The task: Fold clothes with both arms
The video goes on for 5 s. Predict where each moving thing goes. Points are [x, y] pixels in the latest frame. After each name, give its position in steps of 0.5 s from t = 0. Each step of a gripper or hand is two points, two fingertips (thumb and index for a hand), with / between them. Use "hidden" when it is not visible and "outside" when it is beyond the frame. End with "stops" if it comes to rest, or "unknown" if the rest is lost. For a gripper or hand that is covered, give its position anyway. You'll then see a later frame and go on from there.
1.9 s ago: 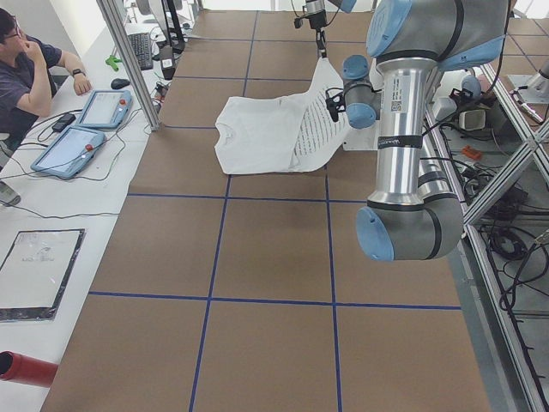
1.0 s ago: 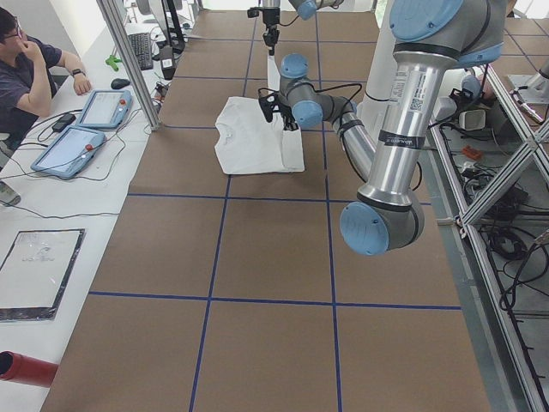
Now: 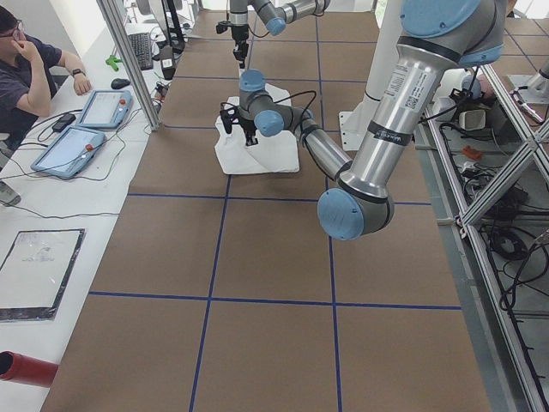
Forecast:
human hand on the left: [15, 42]/[18, 30] [11, 45]/[9, 38] [7, 48]/[2, 46] [9, 56]/[2, 55] [10, 62]/[3, 63] stops
human hand on the right: [75, 88]/[79, 94] [75, 88]/[79, 94] [74, 88]/[78, 94] [64, 83]/[68, 89] [53, 76]/[55, 82] [33, 59]/[30, 61] [18, 48]/[11, 46] [14, 49]/[6, 46] stops
robot's left gripper: [249, 145]/[249, 145] [235, 158]/[235, 157] [233, 158]/[233, 157] [231, 160]/[230, 159] [227, 160]/[227, 159] [222, 162]/[218, 150] [222, 160]/[216, 142] [223, 156]/[217, 138] [225, 153]/[219, 134] [225, 150]/[219, 131] [225, 148]/[219, 130]
robot's right gripper: [243, 69]/[243, 69] [235, 76]/[235, 76] [230, 81]/[231, 81] [232, 87]/[232, 87] [234, 89]/[235, 89] [233, 89]/[238, 83] [245, 87]/[249, 81] [255, 96]/[258, 89] [272, 100]/[276, 92] [277, 99]/[281, 91] [280, 100]/[283, 93]

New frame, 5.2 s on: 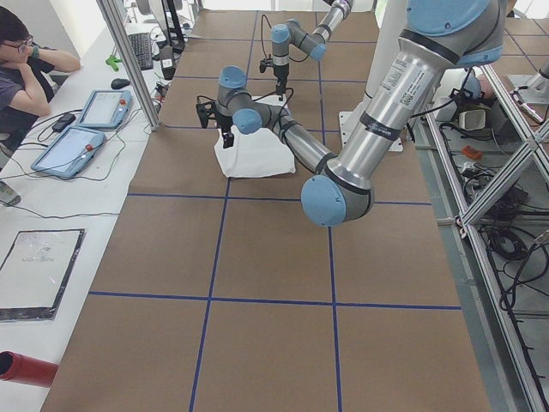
white T-shirt: [254, 137] [254, 137] [260, 129] [267, 119] [281, 112] [296, 105] [307, 100] [312, 100] stops
robot's left gripper: [226, 148]/[220, 129] [226, 148]/[220, 129] [226, 147]/[220, 128] [225, 142]/[219, 123] [225, 139]/[219, 121] [226, 139]/[220, 121] [228, 135]/[222, 116] [228, 133]/[223, 115] [240, 129]/[234, 111] [277, 130]/[270, 114] [306, 132]/[297, 118]
robot's right gripper: [281, 101]/[284, 94] [283, 101]/[285, 97] [287, 93]/[287, 93] [294, 80]/[294, 80] [313, 77]/[313, 77] [338, 75]/[338, 75] [356, 77]/[356, 77] [362, 78]/[362, 78] [345, 81]/[345, 73] [311, 72]/[315, 65] [289, 62]/[295, 58]

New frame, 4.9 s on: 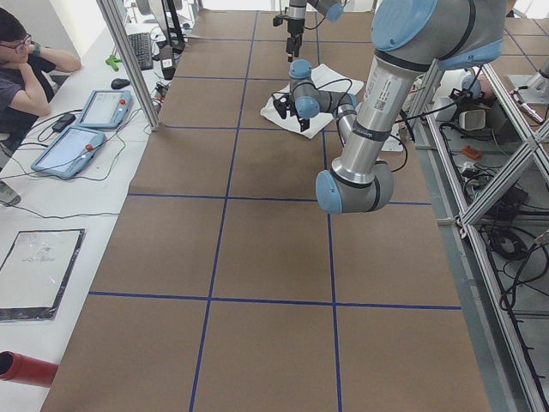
white T-shirt: [312, 100] [312, 100] [312, 100] [312, 100] [312, 100] [312, 100] [311, 101] [308, 101] [295, 109] [282, 117] [270, 123]
robot's left gripper: [302, 131]/[293, 117] [315, 138]/[306, 125] [315, 140]/[306, 128] [313, 140]/[306, 129] [313, 139]/[307, 129] [314, 139]/[307, 130] [312, 135]/[311, 133] [306, 131]/[306, 130] [278, 131]/[278, 131] [247, 144]/[247, 144] [221, 146]/[221, 145]
robot's right gripper: [291, 63]/[297, 59] [286, 62]/[292, 57] [286, 61]/[292, 57] [285, 61]/[291, 57] [285, 61]/[291, 56] [284, 60]/[290, 55] [283, 58]/[289, 54] stops

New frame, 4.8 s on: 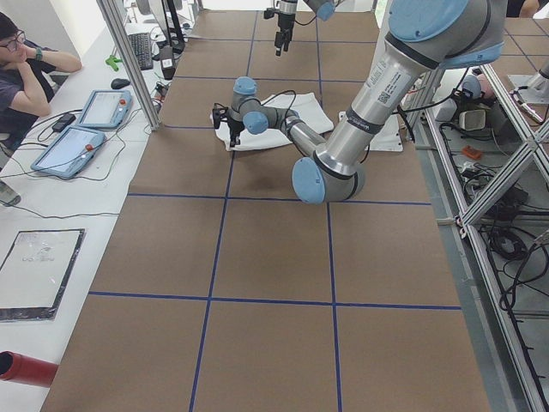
white T-shirt: [274, 122] [265, 124] [255, 126] [248, 127] stops
robot's left gripper: [232, 147]/[232, 147] [213, 142]/[213, 142] [199, 138]/[199, 138] [195, 140]/[195, 138] [189, 140]/[191, 126] [197, 148]/[201, 130] [214, 145]/[217, 127] [228, 143]/[231, 124] [230, 144]/[233, 125] stops
robot's right gripper: [279, 57]/[286, 53] [279, 57]/[286, 53] [279, 58]/[286, 54] [276, 61]/[283, 57] [270, 67]/[274, 61] [259, 77]/[262, 69] [253, 93]/[255, 81] [253, 110]/[255, 97] [257, 116]/[258, 103] stops

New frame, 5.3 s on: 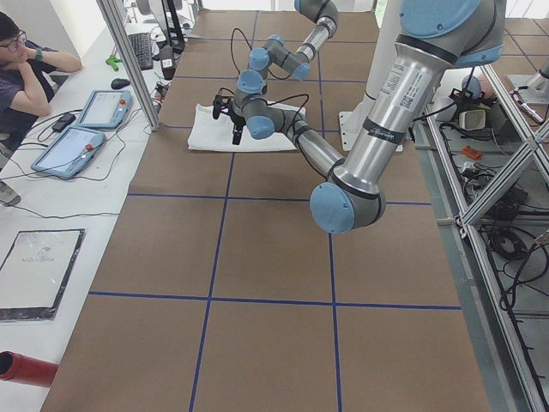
robot's left gripper: [235, 144]/[237, 125] [236, 142]/[239, 123] [238, 141]/[241, 122] [241, 139]/[243, 121] [249, 142]/[249, 124] [284, 145]/[279, 128] [306, 149]/[298, 134] [304, 153]/[297, 139] [302, 150]/[298, 142] [301, 148]/[299, 143] [299, 143]/[299, 143]
robot's right gripper: [260, 114]/[259, 100] [260, 112]/[259, 98] [259, 103]/[258, 89] [263, 93]/[261, 80] [270, 85]/[268, 74] [274, 80]/[273, 69] [276, 79]/[275, 69] [276, 79]/[275, 69] [276, 79]/[275, 69] [277, 79]/[276, 69] [280, 84]/[281, 74]

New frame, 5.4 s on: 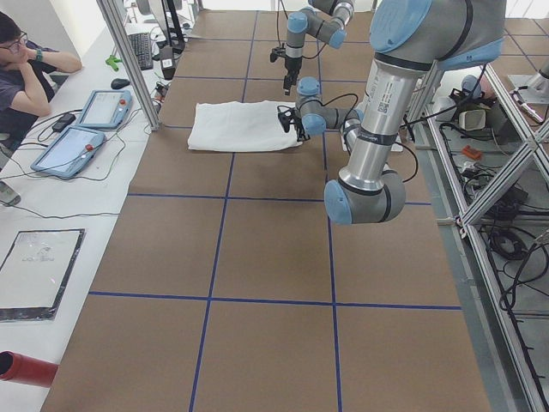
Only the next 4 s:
robot's right gripper: [288, 96]/[294, 86] [290, 103]/[300, 94] [293, 108]/[302, 98] [294, 112]/[303, 102] [293, 115]/[302, 106] [294, 113]/[303, 104] stops

